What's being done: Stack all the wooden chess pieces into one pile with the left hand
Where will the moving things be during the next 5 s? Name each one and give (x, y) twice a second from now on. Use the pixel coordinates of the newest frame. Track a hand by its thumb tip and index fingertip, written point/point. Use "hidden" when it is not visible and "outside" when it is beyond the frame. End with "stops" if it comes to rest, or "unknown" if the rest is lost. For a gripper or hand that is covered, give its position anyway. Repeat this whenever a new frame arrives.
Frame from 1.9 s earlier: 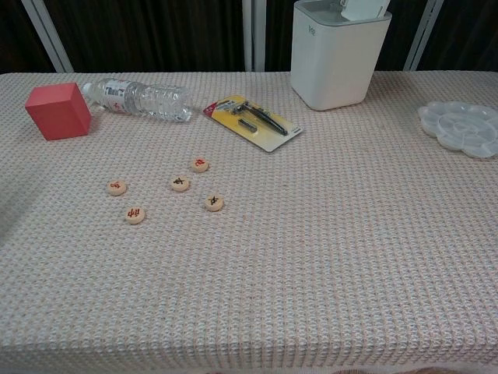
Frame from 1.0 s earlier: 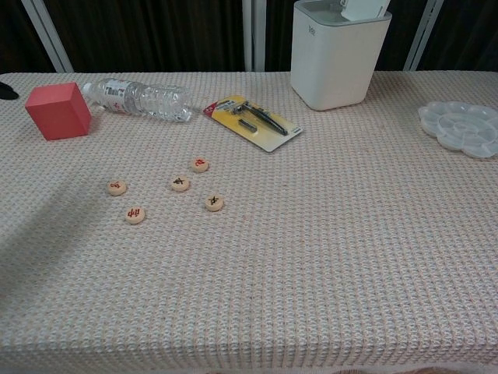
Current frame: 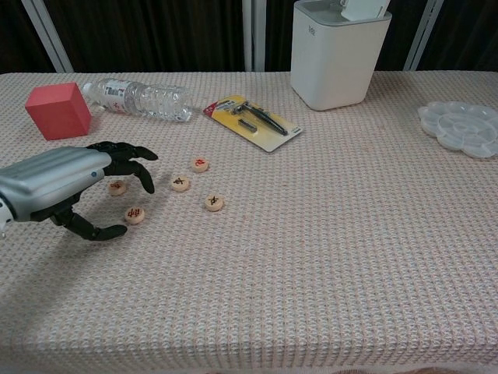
wooden chess piece with red character: (135, 216) (135, 215) (136, 215) (124, 191) (114, 184) stops
wooden chess piece with black character: (180, 183) (180, 183) (180, 183) (180, 183) (180, 183) (180, 183) (180, 183) (180, 183) (179, 185) (173, 176) (132, 171)
left robot hand: (127, 228)/(152, 192) (131, 224)/(149, 200) (135, 225)/(146, 207) (124, 201)/(133, 185) (113, 194)/(122, 178) (111, 194)/(122, 178) (124, 189)/(141, 165) (174, 191)/(191, 169) (177, 194)/(185, 178) (171, 185)/(180, 169) (129, 180)/(139, 164)

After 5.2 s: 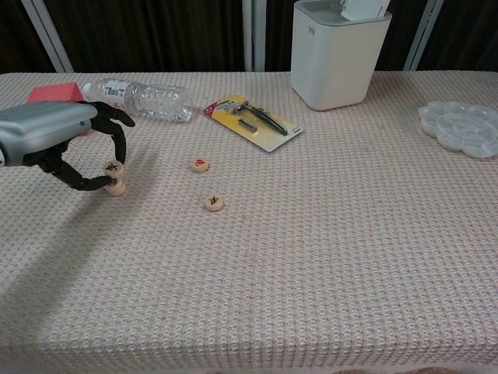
wooden chess piece with black character: (114, 169) (114, 175) (112, 178) (112, 179) (112, 179) hidden hidden hidden hidden (112, 179) (112, 179)
wooden chess piece with black character: (214, 203) (214, 203) (214, 203) (214, 203) (214, 203) (214, 203) (213, 204) (212, 206) (195, 192) (111, 151) (104, 167)
left robot hand: (111, 179)/(121, 163) (113, 184)/(121, 169) (110, 186)/(119, 171) (112, 185)/(123, 168) (140, 194)/(155, 174) (198, 215)/(215, 194) (209, 212)/(224, 192) (207, 213)/(216, 197) (191, 200)/(198, 183) (107, 159)/(114, 143) (100, 175)/(107, 160)

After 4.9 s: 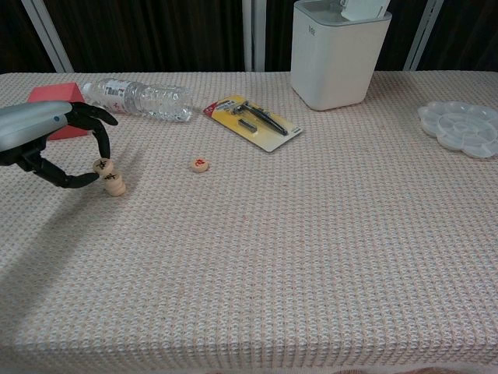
wooden chess piece with black character: (103, 167) (111, 172) stops
wooden chess piece with red character: (200, 165) (200, 165) (200, 165) (200, 165) (200, 165) (200, 165) (200, 167) (200, 171) (199, 157) (111, 150) (110, 161)
left robot hand: (99, 175)/(106, 159) (106, 181)/(114, 164) (120, 180)/(129, 162) (154, 174)/(167, 153) (180, 174)/(193, 153) (188, 176)/(198, 157) (191, 178)/(200, 160) (198, 178)/(203, 164) (196, 164)/(202, 149) (108, 160)/(116, 143) (108, 170)/(115, 154)

